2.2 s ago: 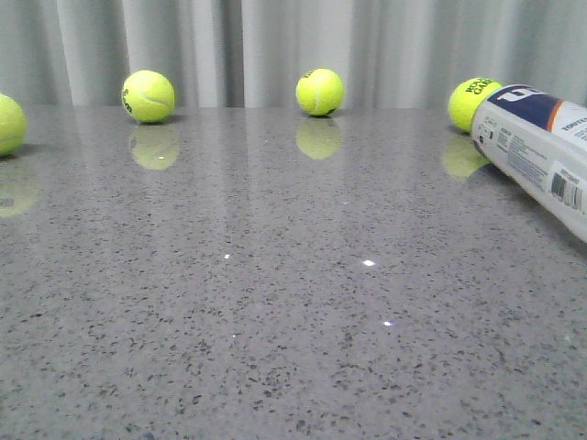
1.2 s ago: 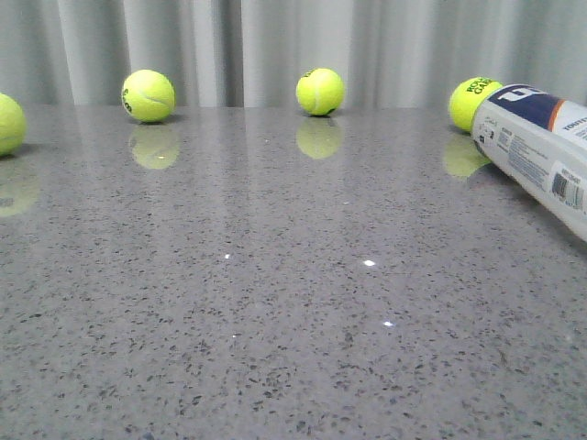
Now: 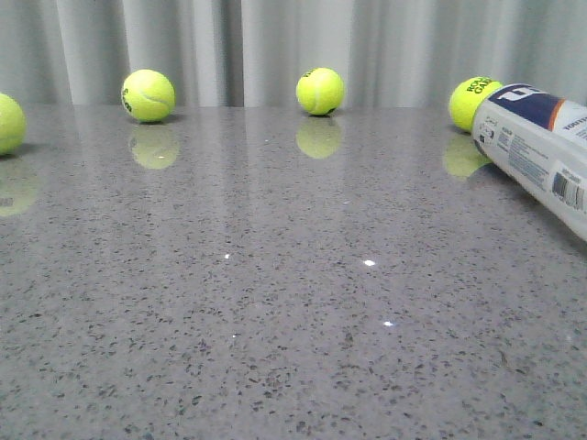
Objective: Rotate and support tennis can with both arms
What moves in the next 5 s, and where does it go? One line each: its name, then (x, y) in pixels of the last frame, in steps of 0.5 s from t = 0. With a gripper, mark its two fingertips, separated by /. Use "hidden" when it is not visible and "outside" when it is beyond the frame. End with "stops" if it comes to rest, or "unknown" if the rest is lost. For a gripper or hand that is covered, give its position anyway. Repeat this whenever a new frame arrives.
white and blue tennis can: (558, 153) (558, 153) (548, 126) (448, 86) (372, 133) (357, 156) (356, 167) stops
robot's right gripper: outside (568, 186)/outside (570, 179)/outside (445, 110)/(485, 113) (395, 191)/(388, 169) (394, 226)/(383, 203) (399, 242)/(384, 213) (413, 157)/(397, 129) (432, 58)/(432, 58) (550, 25)/(550, 25) outside

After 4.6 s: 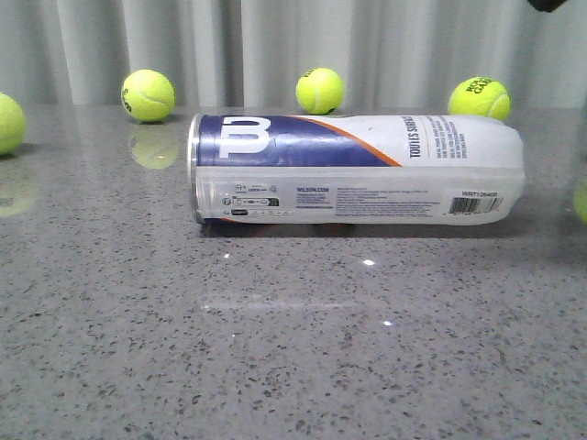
white and blue tennis can: (356, 169) (356, 169) (356, 169) (356, 169) (356, 169) (356, 169) (356, 169) (359, 161) (354, 146) (287, 77) (191, 42)
robot's left gripper: outside outside outside outside outside (97, 113)/(134, 54) (231, 160)/(262, 98) (300, 157)/(314, 117) (313, 115)/(315, 107) outside outside
robot's right gripper: (579, 34)/(579, 34) outside outside outside stops

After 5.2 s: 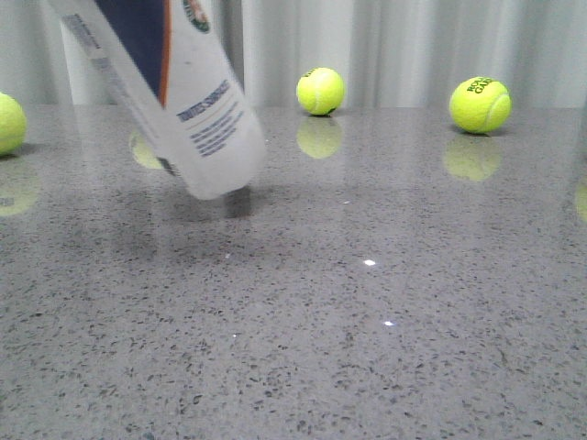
white and blue tennis can: (154, 46) (152, 53) (158, 59) (201, 61) (215, 60) (212, 65) stops

